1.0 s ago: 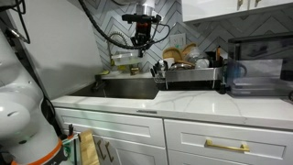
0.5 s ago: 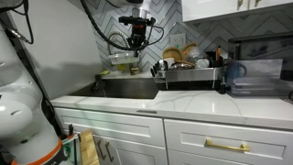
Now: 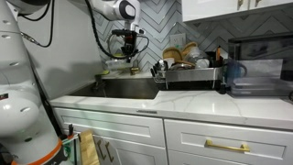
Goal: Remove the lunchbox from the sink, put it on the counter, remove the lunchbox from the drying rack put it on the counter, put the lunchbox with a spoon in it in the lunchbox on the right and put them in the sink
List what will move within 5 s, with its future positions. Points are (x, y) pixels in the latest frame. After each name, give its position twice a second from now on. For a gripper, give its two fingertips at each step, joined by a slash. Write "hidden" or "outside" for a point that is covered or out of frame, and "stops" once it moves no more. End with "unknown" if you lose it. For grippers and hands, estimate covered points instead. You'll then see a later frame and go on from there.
clear plastic lunchbox: (118, 64) (123, 69) (121, 74) (122, 85) (125, 89) (128, 93) (132, 96) (134, 98) stops
gripper: (129, 63)/(128, 63) (133, 66)/(132, 66) (130, 75)/(129, 74) (131, 85)/(130, 85) (137, 91)/(136, 91) (137, 92)/(136, 92) (141, 95)/(140, 95) (142, 98)/(142, 98) (142, 99)/(140, 99) (141, 94)/(134, 93) (137, 79)/(128, 79)

